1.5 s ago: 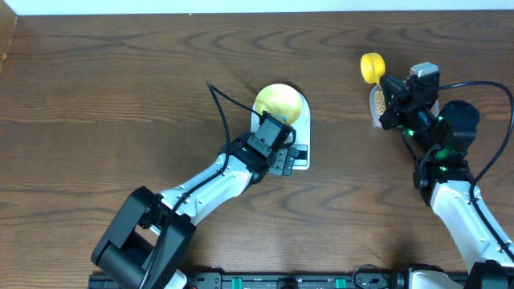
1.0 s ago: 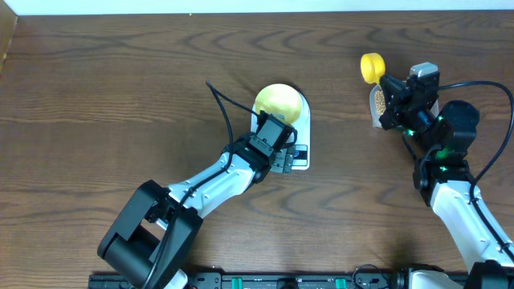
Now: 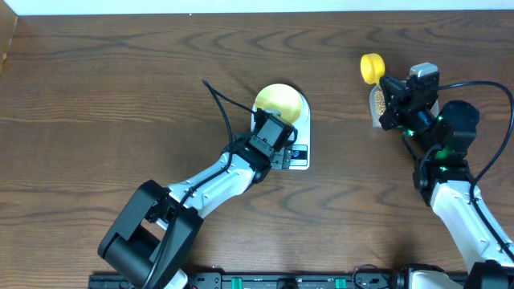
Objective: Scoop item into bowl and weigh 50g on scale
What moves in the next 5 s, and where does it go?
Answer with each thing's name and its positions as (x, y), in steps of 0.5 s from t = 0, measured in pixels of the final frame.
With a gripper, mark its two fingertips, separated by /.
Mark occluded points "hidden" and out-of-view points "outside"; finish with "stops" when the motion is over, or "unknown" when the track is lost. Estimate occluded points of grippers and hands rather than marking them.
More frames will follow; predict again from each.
yellow measuring scoop: (376, 74) (375, 75) (375, 76) (375, 77) (375, 77) (375, 77) (375, 78) (374, 80) (372, 93) (370, 101) (371, 100)
robot's left gripper: (250, 142)/(283, 148) (254, 144)/(287, 151) (252, 146)/(286, 151) (249, 148)/(282, 154) (253, 143)/(287, 154) (244, 140)/(277, 155) (242, 136)/(274, 153) (242, 136)/(274, 153) (242, 137)/(273, 153) (240, 140)/(271, 157) (248, 126)/(278, 148)
robot's right gripper: (382, 79)/(382, 79) (382, 79)/(382, 79) (381, 80)/(381, 80) (381, 81)/(381, 81) (381, 81)/(381, 81) (381, 81)/(381, 81) (381, 81)/(381, 81) (380, 85)/(380, 85) (376, 96)/(376, 96) (374, 103)/(374, 103) (376, 101)/(376, 101)

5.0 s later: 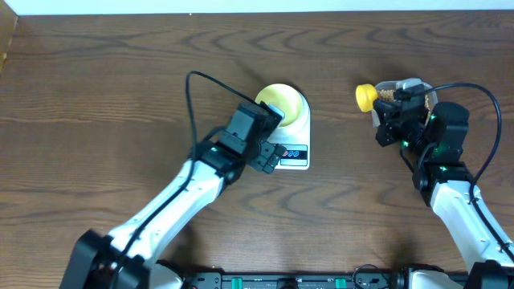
yellow measuring scoop: (371, 100) (372, 96) (374, 92) (375, 90) (377, 92) (378, 94) (382, 96) (396, 98) (409, 101) (405, 104) (404, 108)
robot's left gripper: (248, 126)/(278, 148) (239, 116)/(267, 145) (228, 110)/(262, 135) (227, 110)/(262, 134) (226, 112)/(261, 136) stops
robot's right gripper: (376, 101)/(376, 101) (378, 95)/(378, 95) (379, 92)/(379, 92) (379, 92)/(379, 92) (379, 92)/(379, 92) (377, 100)/(377, 100) (387, 91)/(387, 91) (420, 97)/(420, 97) (413, 105)/(413, 105) (401, 110)/(401, 110) (406, 112)/(406, 112)

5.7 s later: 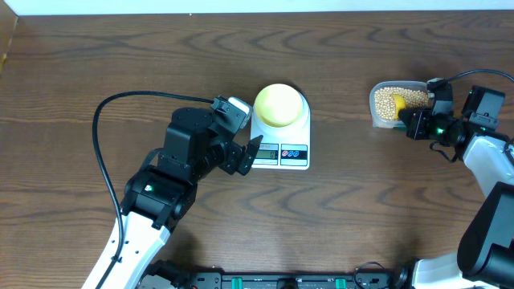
yellow measuring scoop: (401, 108) (402, 108) (406, 107) (409, 103) (411, 97) (408, 92) (383, 87) (344, 84) (308, 88) (296, 91) (288, 93)
robot's right gripper: (401, 112)/(401, 112) (405, 112)/(405, 112) (416, 110)/(416, 110) (430, 106)/(430, 106) (429, 102)/(429, 102) (426, 96)/(426, 96) (396, 90)/(396, 90) (358, 83)/(358, 83) (322, 89)/(322, 89) (308, 93)/(308, 93) (300, 96)/(300, 96)

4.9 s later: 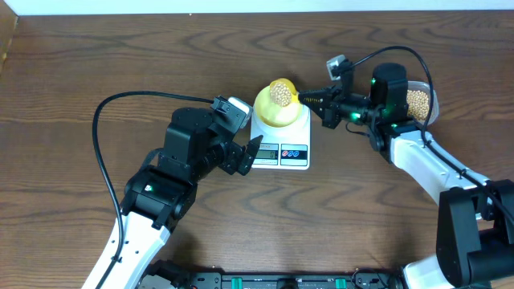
yellow measuring scoop: (288, 93) (288, 91) (289, 89) (290, 87) (290, 83) (334, 67) (402, 86) (424, 96) (418, 98) (410, 99) (402, 100)
robot's right gripper: (300, 96)/(300, 96) (301, 94)/(301, 94) (301, 94)/(301, 94) (301, 94)/(301, 94) (302, 90)/(302, 90) (349, 76)/(349, 76) (411, 90)/(411, 90) (427, 104)/(427, 104) (419, 104)/(419, 104) (408, 107)/(408, 107) (399, 107)/(399, 107)

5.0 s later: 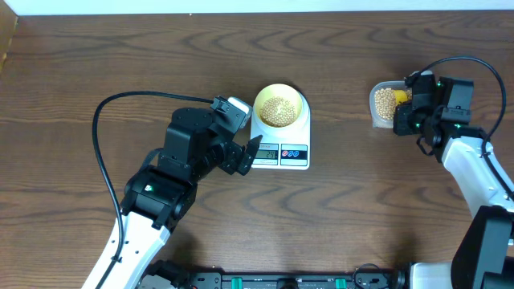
yellow measuring scoop: (402, 100) (407, 101) (413, 102) (421, 102) (425, 98) (423, 95) (402, 92) (368, 86) (332, 86) (308, 89) (307, 88)
robot's right gripper: (399, 107)/(399, 107) (406, 108)/(406, 108) (418, 107)/(418, 107) (430, 106)/(430, 106) (440, 102)/(440, 102) (437, 101)/(437, 101) (424, 99)/(424, 99) (381, 90)/(381, 90) (339, 90)/(339, 90) (316, 93)/(316, 93) (319, 91)/(319, 91)

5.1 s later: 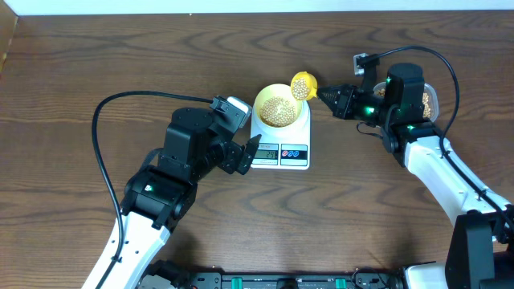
yellow measuring scoop: (308, 88) (300, 88) (298, 88) (295, 91) (291, 95) stops
robot's right gripper: (319, 91)/(319, 91) (310, 93)/(310, 93) (308, 94)/(308, 94) (308, 95)/(308, 95) (301, 100)/(301, 100) stops

